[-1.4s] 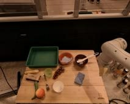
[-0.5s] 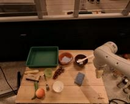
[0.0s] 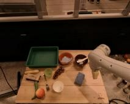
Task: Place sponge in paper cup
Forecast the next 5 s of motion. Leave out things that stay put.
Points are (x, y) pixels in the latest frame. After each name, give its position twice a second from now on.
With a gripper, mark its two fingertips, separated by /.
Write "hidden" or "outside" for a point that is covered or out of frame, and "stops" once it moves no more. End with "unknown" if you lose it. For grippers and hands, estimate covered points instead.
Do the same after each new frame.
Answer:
robot's right gripper: (95, 77)/(91, 62) (93, 77)/(88, 63) (92, 77)/(87, 63) (90, 77)/(85, 63) (90, 77)/(85, 64) (90, 78)/(84, 65) (89, 79)/(83, 66) (88, 80)/(83, 67) (88, 81)/(82, 68) (87, 82)/(82, 69) (88, 83)/(82, 70)

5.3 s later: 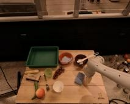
blue sponge: (80, 79) (79, 80) (79, 80) (78, 81) (77, 81) (76, 82) (75, 82) (74, 82) (72, 83) (70, 83) (70, 84)
robot's right gripper: (87, 82)/(82, 71) (87, 82)/(83, 72) (86, 79)/(84, 74) (84, 77)/(83, 76) (82, 78)/(81, 76) (82, 79)/(80, 76) (83, 82)/(78, 74) (80, 80)/(78, 75) (77, 79)/(76, 76) (79, 83)/(73, 73) (78, 85)/(71, 73)

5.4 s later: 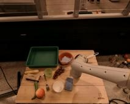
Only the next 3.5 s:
robot's right gripper: (76, 83)/(71, 75) (77, 84)/(71, 75) (77, 85)/(71, 75) (78, 87)/(71, 75) (79, 87)/(72, 75) (80, 87)/(72, 75) (78, 86)/(69, 75) (75, 85)/(66, 76)

